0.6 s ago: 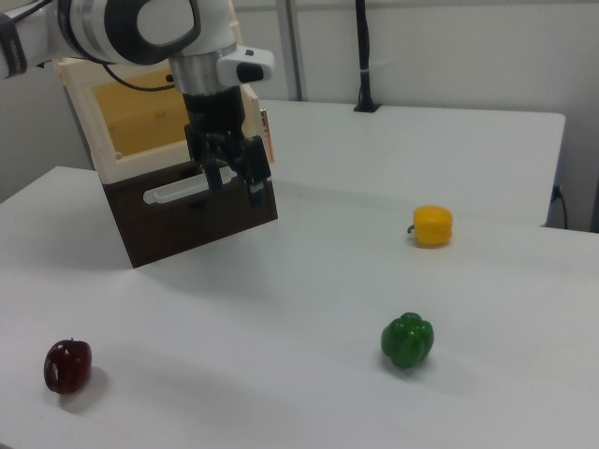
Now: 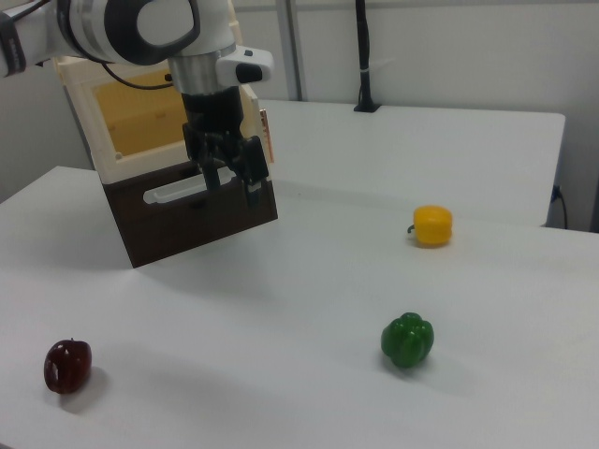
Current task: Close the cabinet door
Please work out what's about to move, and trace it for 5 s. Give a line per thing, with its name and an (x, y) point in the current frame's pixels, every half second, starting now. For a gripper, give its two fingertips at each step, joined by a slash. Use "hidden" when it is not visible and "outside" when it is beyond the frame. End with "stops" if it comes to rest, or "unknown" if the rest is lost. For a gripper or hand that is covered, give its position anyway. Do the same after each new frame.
cream cabinet door with orange handle: (250, 114) (250, 114) (250, 114) (250, 114) (250, 114) (243, 114) (213, 113) (184, 112) (173, 110) stops
gripper: (253, 204)/(217, 189) (253, 204)/(217, 190) (241, 205)/(232, 203) (242, 200)/(242, 200) (287, 170)/(287, 170) (310, 140)/(310, 141) (293, 120)/(292, 120) (254, 134)/(254, 135) (195, 141)/(194, 142) (156, 143)/(156, 143) (145, 143)/(144, 143)

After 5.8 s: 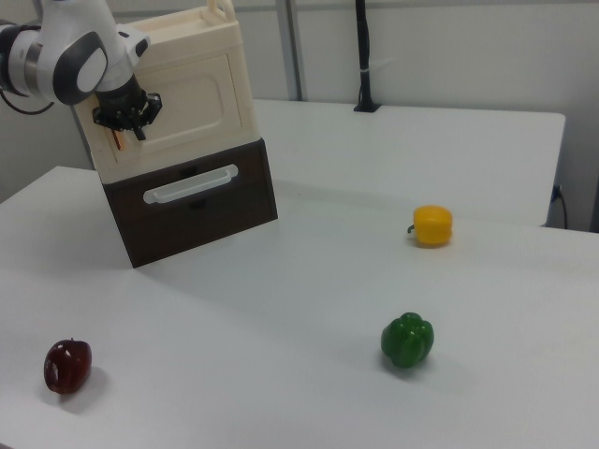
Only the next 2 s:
gripper: (144, 137)/(144, 137) (167, 160)/(167, 160) (203, 187)/(200, 186) (237, 206)/(211, 195) (242, 208)/(203, 196)

